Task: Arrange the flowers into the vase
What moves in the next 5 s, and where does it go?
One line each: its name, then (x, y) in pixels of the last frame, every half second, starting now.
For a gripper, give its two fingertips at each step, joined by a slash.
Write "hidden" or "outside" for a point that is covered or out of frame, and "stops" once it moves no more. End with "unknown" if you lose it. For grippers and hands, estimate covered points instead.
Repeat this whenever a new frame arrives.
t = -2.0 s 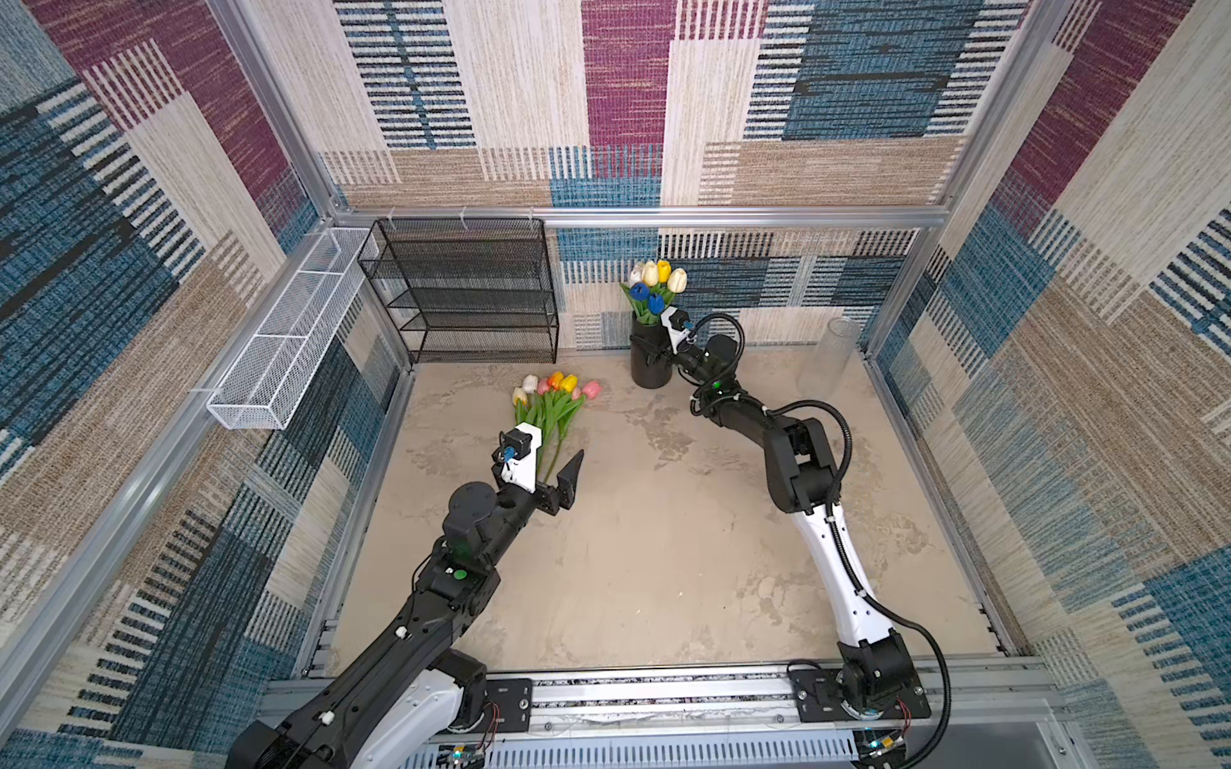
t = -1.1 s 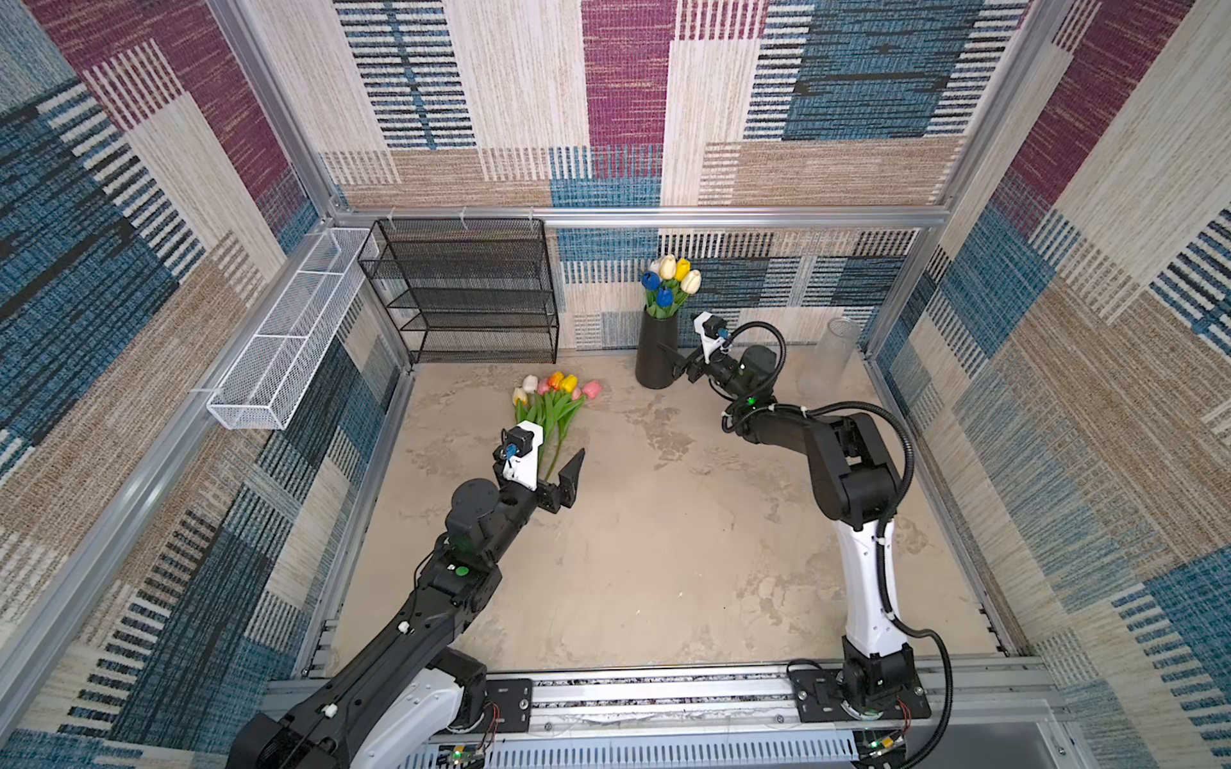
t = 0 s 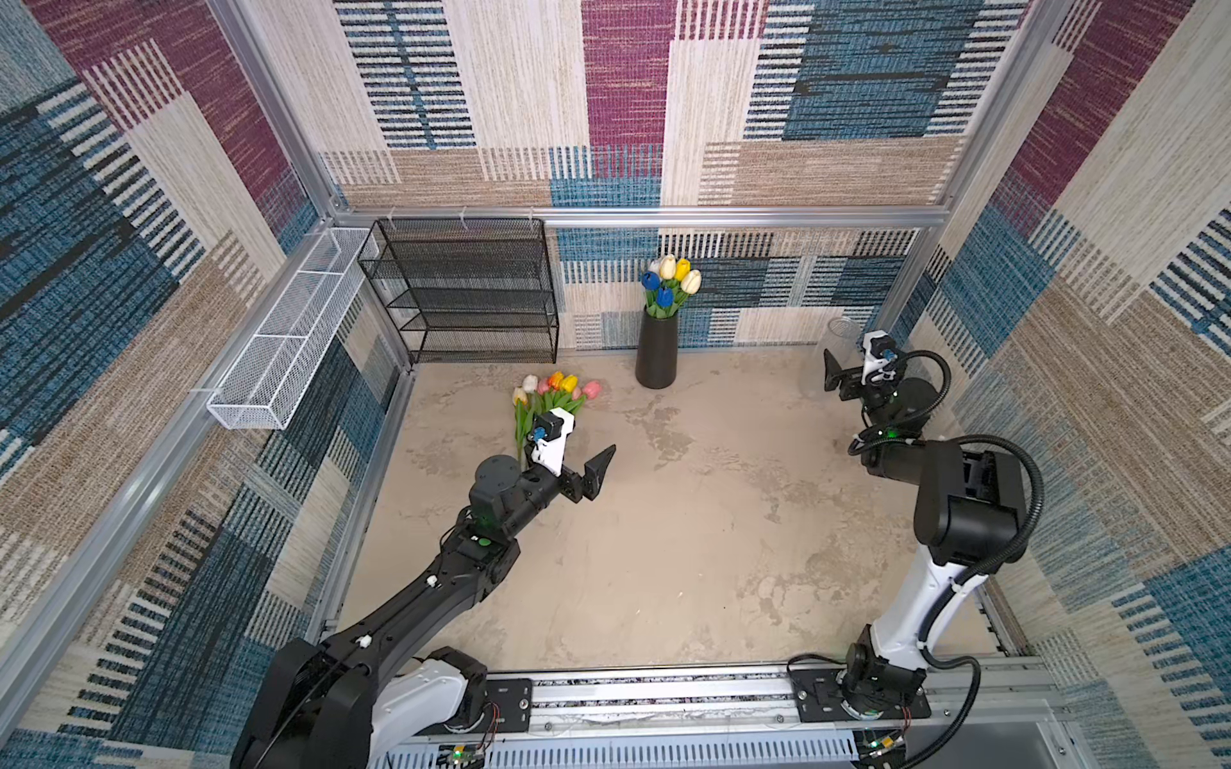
clear glass vase: (827, 358) (827, 358) (827, 358) (793, 375) (712, 438) (674, 480) (671, 502) stops
cream tulip: (519, 448) (519, 448) (519, 448) (519, 448) (519, 448) (519, 448) (519, 448) (512, 452) (505, 456) (531, 421) (587, 368)
robot's left gripper: (575, 424)/(614, 447) (575, 422)/(613, 445) (571, 422)/(610, 446) (528, 415)/(573, 425) (506, 439)/(540, 435) (500, 449)/(522, 445) (506, 449)/(526, 447) (511, 454)/(521, 453) (510, 457)/(512, 457) (494, 437)/(496, 437) (601, 390)/(603, 391)
robot's right gripper: (828, 350)/(877, 340) (821, 337)/(866, 325) (820, 329)/(850, 320) (799, 346)/(827, 333) (676, 434)/(692, 406) (650, 481)/(661, 449) (651, 495)/(660, 461) (655, 497)/(664, 463) (658, 492)/(672, 453) (673, 467)/(696, 420) (705, 473)/(741, 431)

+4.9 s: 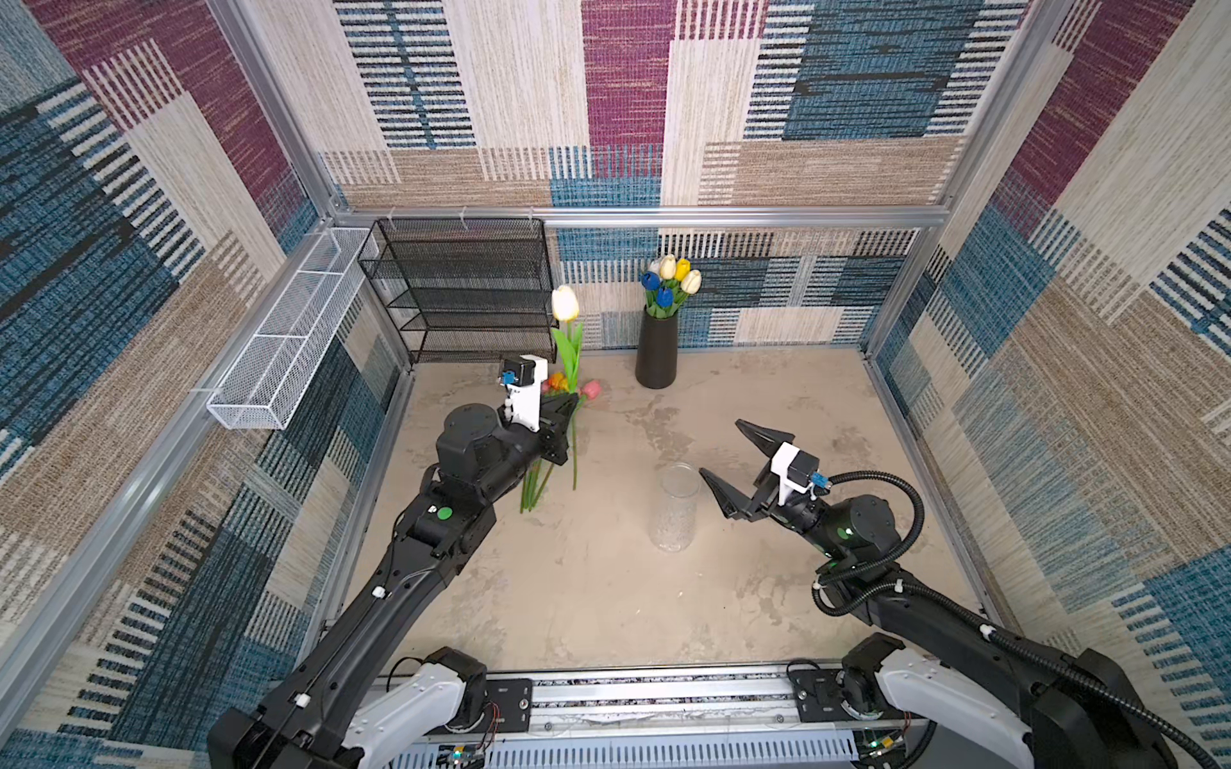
cream tulip: (569, 373) (658, 350) (685, 388) (685, 434) (669, 464) stops
bunch of yellow and pink tulips: (548, 427) (548, 427) (548, 427) (548, 427) (548, 427) (548, 427) (548, 427) (540, 419) (533, 390) (606, 348) (700, 373)
robot's left gripper: (575, 396)/(577, 397) (665, 379)/(666, 381) (685, 413)/(686, 414) (675, 431)/(688, 451) (590, 416)/(615, 429) (527, 446)/(545, 447) (530, 466)/(539, 467) (530, 458)/(534, 459) (522, 441)/(527, 441) (588, 415)/(592, 417) (687, 439)/(690, 444)
robot's right gripper: (702, 468)/(737, 423) (735, 481)/(777, 445) (737, 483)/(781, 447) (730, 485)/(772, 448) (724, 491)/(764, 451) (714, 506)/(752, 453) stops

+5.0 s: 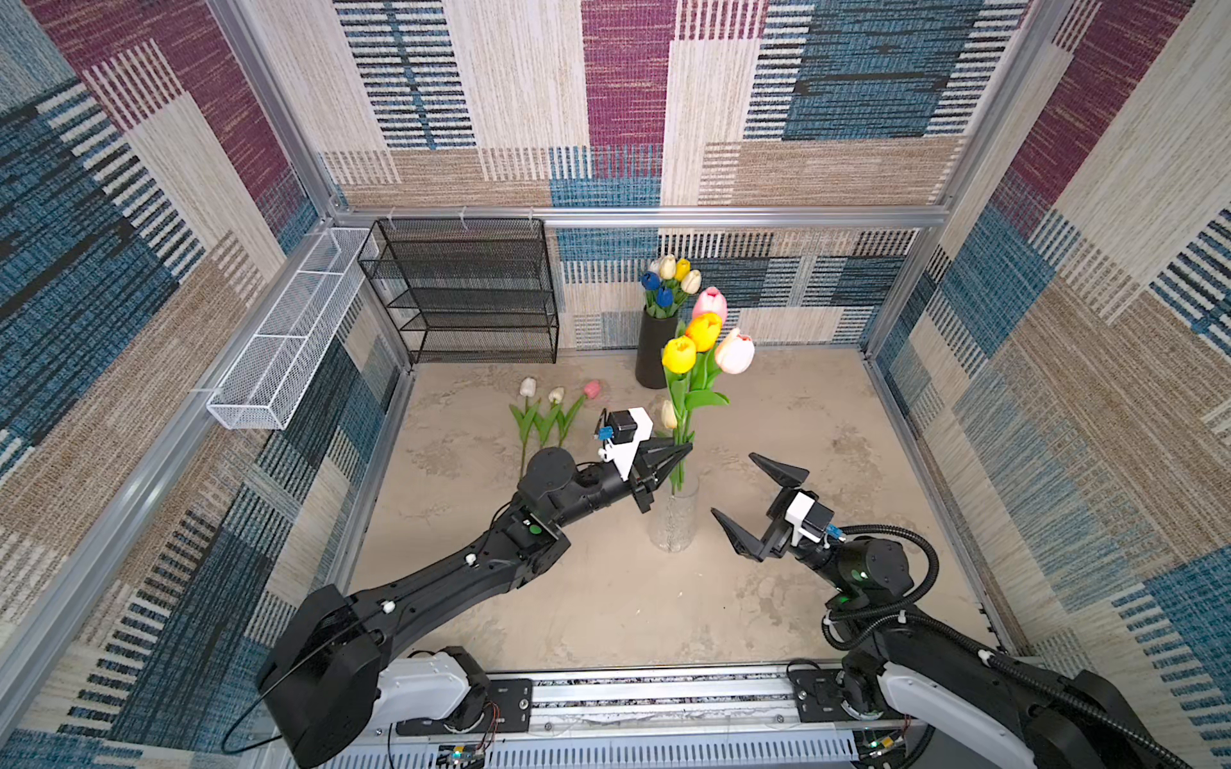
bunch of yellow and pink tulips: (700, 373) (723, 376) (719, 390) (719, 399) (714, 412) (704, 439) (700, 461) stops
white tulip: (525, 436) (525, 436) (525, 436) (525, 436) (525, 436) (525, 436) (525, 436) (525, 436) (525, 436) (519, 441) (506, 461)
robot's left gripper: (687, 439)/(690, 444) (705, 439)/(708, 443) (697, 447)/(701, 451) (694, 448)/(697, 452) (694, 463)/(697, 467) (684, 459)/(699, 475) (640, 441)/(667, 474) (517, 425)/(535, 425) (511, 452)/(526, 453) (520, 452)/(523, 452) (506, 474)/(507, 474)

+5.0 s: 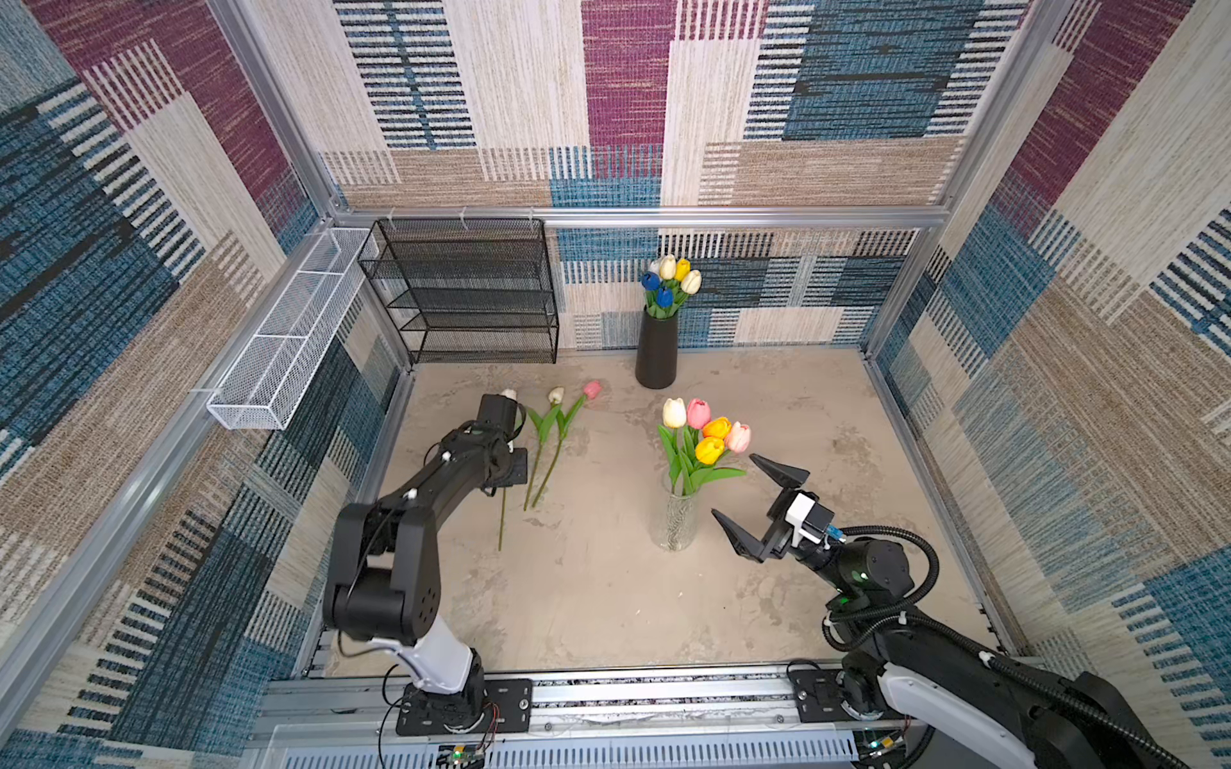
white tulip: (506, 461) (583, 402) (652, 375) (671, 393) (666, 428) (660, 469) (669, 477) stops
robot's left gripper: (506, 474)/(508, 474) (586, 421)/(587, 422) (660, 409)/(661, 410) (675, 424)/(676, 425) (667, 445)/(668, 447) (651, 457)/(660, 465) (603, 429)/(622, 445) (521, 438)/(547, 439) (526, 456)/(544, 458) (535, 453)/(535, 453) (528, 444)/(529, 444)

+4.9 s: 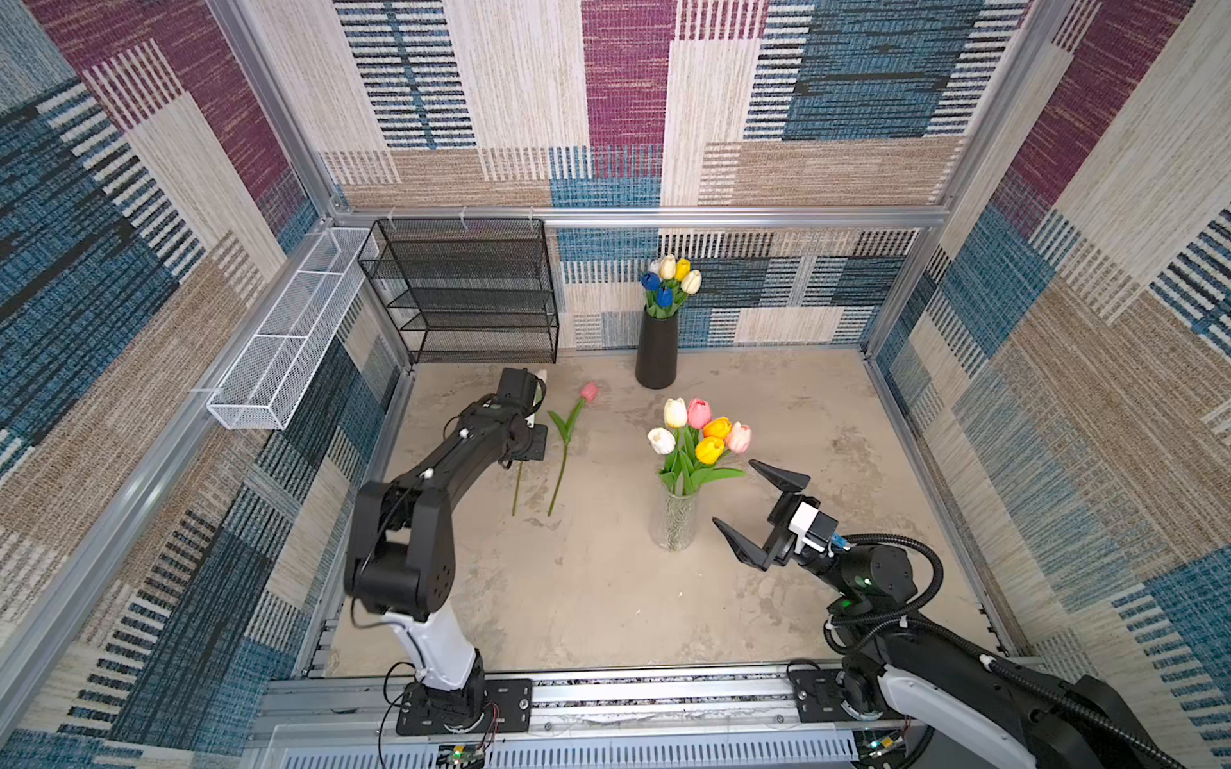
white tulip: (527, 434) (564, 388) (629, 398) (673, 412) (692, 421) (698, 443) (682, 478) (679, 489) stops
robot's left gripper: (525, 448)/(527, 448) (570, 422)/(571, 422) (640, 428)/(641, 429) (689, 437)/(691, 439) (691, 440)/(692, 442) (687, 452)/(692, 458) (673, 451)/(686, 464) (641, 446)/(663, 471) (613, 440)/(635, 460) (512, 416)/(539, 417) (532, 452)/(560, 454)

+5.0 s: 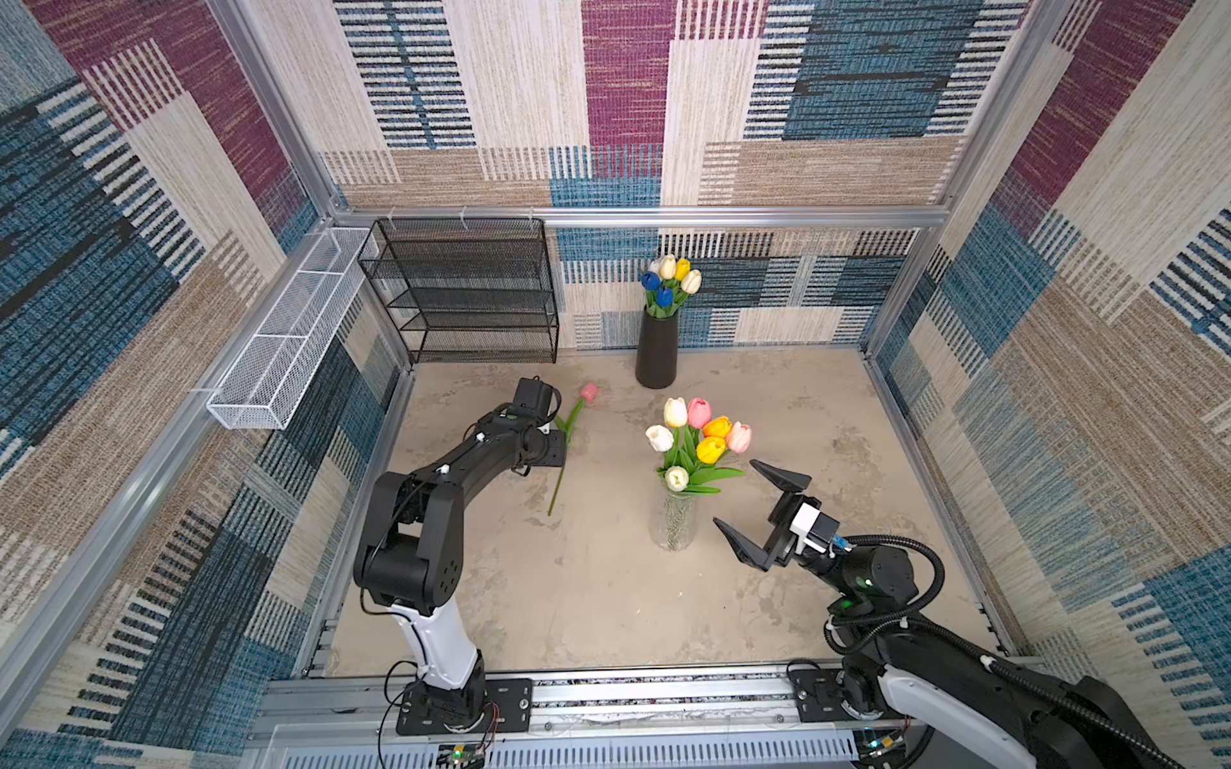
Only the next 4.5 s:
pink tulip: (567, 440) (567, 441) (567, 439) (577, 422) (634, 442) (713, 452) (711, 448) (708, 444) (706, 444) (716, 448)
robot's left gripper: (532, 452)/(560, 454) (552, 459)/(574, 462) (563, 454)/(564, 454) (557, 449)/(558, 449) (634, 460)/(635, 461) (714, 467)/(715, 468) (704, 455)/(705, 456) stops
robot's right gripper: (716, 519)/(751, 463) (714, 518)/(748, 463) (715, 518)/(750, 463) (723, 510)/(763, 461) (733, 500)/(778, 456) stops

